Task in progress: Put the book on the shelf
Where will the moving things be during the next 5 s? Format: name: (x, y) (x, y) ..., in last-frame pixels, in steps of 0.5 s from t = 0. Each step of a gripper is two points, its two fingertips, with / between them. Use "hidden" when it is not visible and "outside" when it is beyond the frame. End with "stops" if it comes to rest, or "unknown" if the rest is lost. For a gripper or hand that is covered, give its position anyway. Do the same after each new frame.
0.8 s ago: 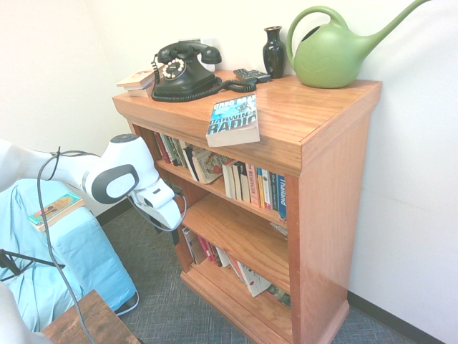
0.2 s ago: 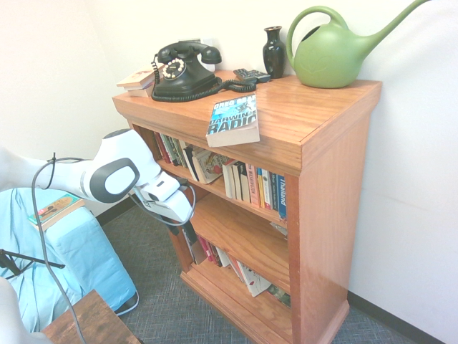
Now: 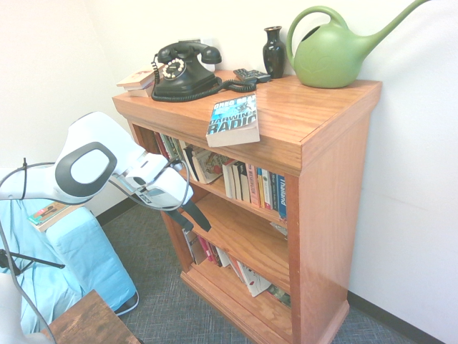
blue Darwin's Radio paperback book: (233, 120) (233, 120) (233, 120) (233, 120) (233, 120) (233, 120) (233, 120) (232, 120) (227, 118) (203, 120) (136, 157)
robot gripper: (208, 230)/(190, 229) (222, 166)/(210, 188) (228, 128)/(221, 161) (236, 124)/(229, 157) (244, 120)/(237, 152) (250, 122)/(243, 152) (255, 124)/(249, 152) (253, 126)/(246, 147) (246, 128)/(239, 141) (217, 140)/(212, 149) (141, 188)/(135, 190)

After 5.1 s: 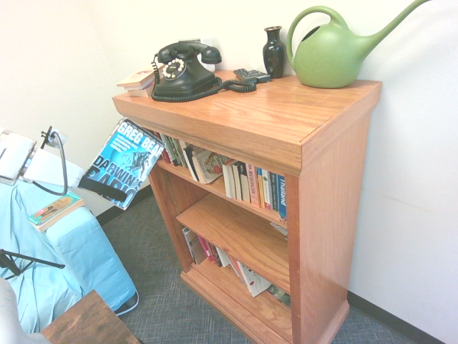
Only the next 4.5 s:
blue Darwin's Radio paperback book: (123, 164) (144, 167) (164, 170) (185, 173) (194, 175) (198, 173) (202, 171) (205, 168) (207, 167) (211, 168)
robot gripper: (126, 197)/(119, 199) (148, 196)/(141, 197) (170, 195)/(163, 195) (192, 194)/(185, 193) (201, 195)/(194, 194) (204, 191)/(197, 190) (209, 191)/(201, 190) (215, 183)/(207, 182) (216, 179)/(208, 177) (220, 179)/(206, 174)

